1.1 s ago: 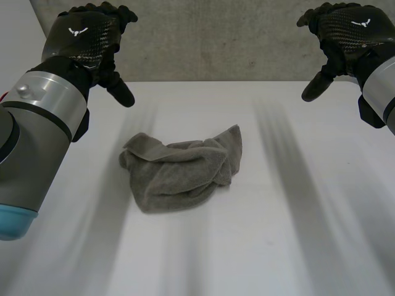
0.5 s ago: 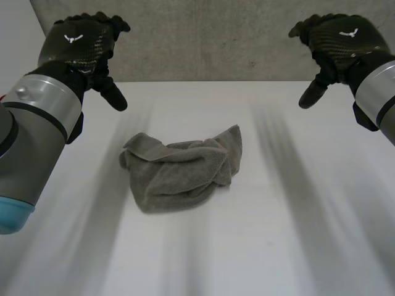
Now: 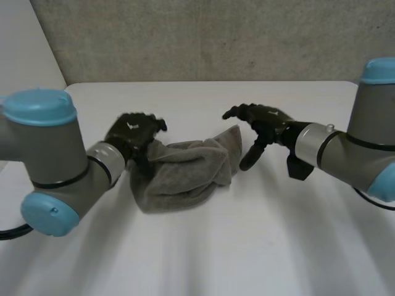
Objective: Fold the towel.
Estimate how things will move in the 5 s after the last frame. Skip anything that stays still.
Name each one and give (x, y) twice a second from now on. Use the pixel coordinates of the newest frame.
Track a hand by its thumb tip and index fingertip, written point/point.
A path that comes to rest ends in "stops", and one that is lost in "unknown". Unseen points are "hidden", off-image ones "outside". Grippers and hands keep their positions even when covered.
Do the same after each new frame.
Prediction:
gray towel: (181, 170) (182, 171) (184, 171) (188, 174) (197, 131) (206, 87) (219, 83) (227, 150) (222, 155) stops
left robot hand: (148, 174)/(165, 129) (158, 166)/(168, 144) (164, 168)/(178, 147) (163, 178)/(181, 140) (144, 122)/(157, 94) (126, 67)/(133, 47) (120, 62)/(122, 51) (121, 143)/(125, 134) (106, 144)/(110, 135) stops
right robot hand: (243, 167)/(224, 117) (218, 173)/(206, 146) (218, 157)/(208, 137) (241, 175)/(228, 152) (253, 126)/(242, 106) (265, 77)/(257, 61) (269, 84)/(260, 70) (271, 171)/(251, 135) (282, 158)/(251, 114) (265, 148)/(244, 128) (280, 139)/(268, 129)

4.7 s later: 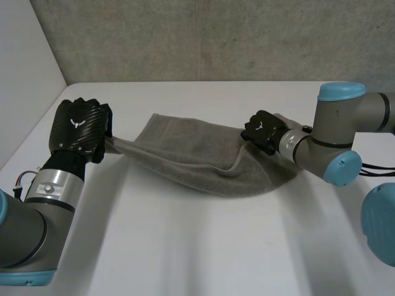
gray towel: (219, 155) (222, 153) (231, 166) (241, 179) (243, 168) (245, 162) (245, 162) (245, 162) (268, 166) (254, 169) (237, 170)
left robot hand: (106, 145)/(110, 135) (102, 142)/(106, 133) (107, 158)/(113, 146) (112, 175)/(120, 160) (136, 144)/(146, 111) (148, 125)/(159, 78) (119, 160)/(128, 100) (123, 188)/(133, 129) (123, 188)/(134, 127) (124, 186)/(135, 125) (157, 176)/(171, 115)
right robot hand: (254, 147)/(243, 136) (297, 134)/(285, 124) (322, 162)/(307, 150) (346, 189)/(330, 175) (339, 170)/(323, 140) (343, 138)/(328, 91) (352, 178)/(333, 128) (346, 192)/(333, 173) (376, 138)/(364, 120) (263, 144)/(254, 142) (245, 171)/(222, 149)

